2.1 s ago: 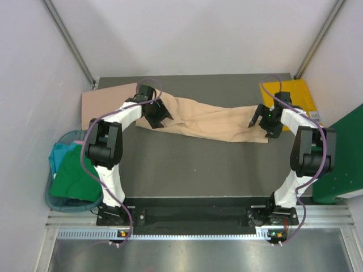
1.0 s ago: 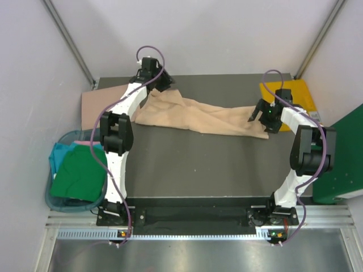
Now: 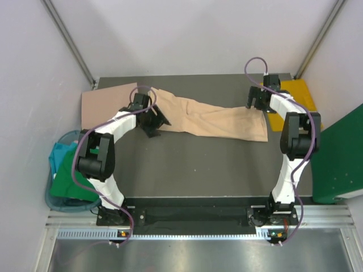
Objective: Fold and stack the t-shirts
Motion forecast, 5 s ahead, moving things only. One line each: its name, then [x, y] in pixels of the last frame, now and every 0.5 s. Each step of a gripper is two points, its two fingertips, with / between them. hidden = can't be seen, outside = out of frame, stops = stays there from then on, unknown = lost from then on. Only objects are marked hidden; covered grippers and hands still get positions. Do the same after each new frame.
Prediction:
beige t-shirt: [200, 117] [201, 117] [208, 120] [208, 126] [206, 128] [206, 129] [205, 133] [197, 139] stops
robot's left gripper: [160, 134]/[170, 124] [161, 138]/[165, 133] [166, 120]/[166, 120] [177, 101]/[178, 100] [170, 126]/[178, 118] [197, 169]/[205, 164] [202, 183]/[202, 183] [163, 190]/[182, 186] [173, 180]/[192, 181] [182, 181]/[198, 186] [189, 183]/[205, 188]
robot's right gripper: [249, 108]/[266, 111] [250, 109]/[260, 111] [258, 123]/[258, 123] [241, 153]/[243, 153] [229, 143]/[248, 145] [231, 136]/[250, 139] [237, 131]/[255, 136] [234, 151]/[252, 154] [227, 171]/[245, 175] stops

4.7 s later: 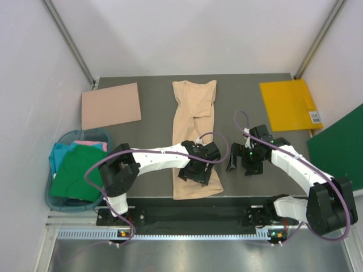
beige t-shirt: [196, 140] [195, 140] [195, 141] [195, 145] [195, 145] [195, 145] [195, 145] [195, 137] [195, 123] [195, 120] [195, 120]
robot's left gripper: [187, 180]/[203, 185] [197, 188]/[199, 189] [197, 187]/[197, 187] [194, 194]/[194, 194] [162, 186]/[184, 190] [161, 199]/[181, 198] [177, 194]/[180, 194] [180, 174]/[180, 174] [182, 141]/[182, 141] [172, 127]/[185, 123] [173, 114]/[185, 108]
robot's right gripper: [227, 170]/[245, 174] [228, 169]/[245, 173] [228, 170]/[245, 174] [227, 171]/[244, 175] [221, 184]/[236, 188] [214, 191]/[227, 195] [210, 189]/[214, 190] [211, 173]/[211, 173] [213, 143]/[213, 143] [205, 124]/[213, 126] [209, 103]/[219, 106]

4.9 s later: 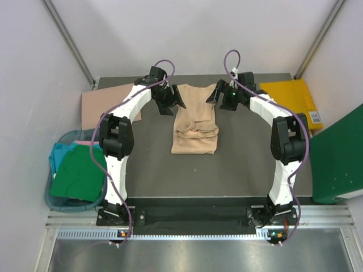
beige t-shirt: [195, 120] [195, 120] [195, 120] [195, 120] [195, 120] [195, 120] [195, 121] [194, 124] [194, 129] [196, 121] [198, 118]
robot's left gripper: [174, 114]/[185, 108] [156, 123]/[170, 118] [151, 128]/[165, 122] [151, 130]/[165, 125] [162, 149]/[173, 145] [175, 145]/[177, 144] [175, 147]/[175, 147] [171, 155]/[171, 155] [173, 164]/[173, 164] [175, 137]/[175, 137] [179, 103]/[179, 103]
robot's right gripper: [206, 102]/[219, 107] [205, 128]/[205, 128] [201, 145]/[201, 145] [197, 107]/[197, 107] [223, 123]/[235, 124] [208, 150]/[218, 153] [212, 153]/[212, 154] [213, 156]/[214, 156] [215, 161]/[215, 161] [216, 142]/[216, 142] [210, 111]/[210, 111]

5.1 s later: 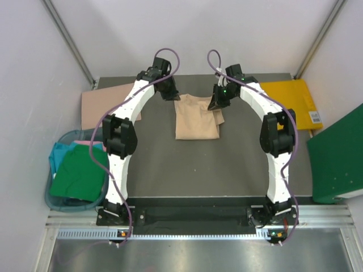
beige t-shirt: [198, 117] [199, 114] [199, 114] [199, 114] [199, 113] [199, 109] [200, 109] [200, 109] [202, 114] [208, 126] [233, 155]
robot's left gripper: [179, 99]/[179, 99] [174, 98]/[181, 92] [169, 105]/[177, 99] [176, 106]/[180, 103] [179, 100]/[179, 100] [178, 96]/[183, 91] [169, 110]/[176, 106] [171, 114]/[178, 110] [170, 115]/[177, 110] [165, 115]/[172, 111] [165, 113]/[172, 110]
robot's right gripper: [209, 109]/[209, 109] [206, 93]/[215, 97] [209, 100]/[221, 106] [207, 106]/[215, 110] [208, 110]/[208, 110] [211, 101]/[212, 101] [215, 99]/[226, 103] [212, 105]/[226, 110] [212, 108]/[214, 108] [223, 127]/[224, 127] [253, 150]/[256, 150]

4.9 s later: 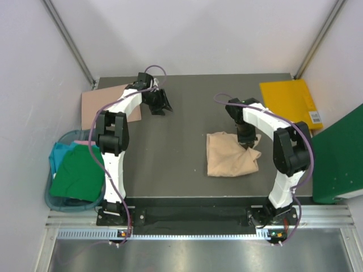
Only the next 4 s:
beige t-shirt: [232, 155] [239, 159] [239, 159] [240, 159] [259, 161] [266, 162] [270, 162] [276, 161] [280, 161]
robot's right gripper: [250, 149]/[251, 149] [247, 137]/[268, 135] [206, 147]/[206, 147] [208, 158]/[208, 158] [235, 158]/[235, 158] [244, 157]/[244, 157] [240, 172]/[240, 172] [255, 174]/[255, 174] [259, 174]/[260, 174]

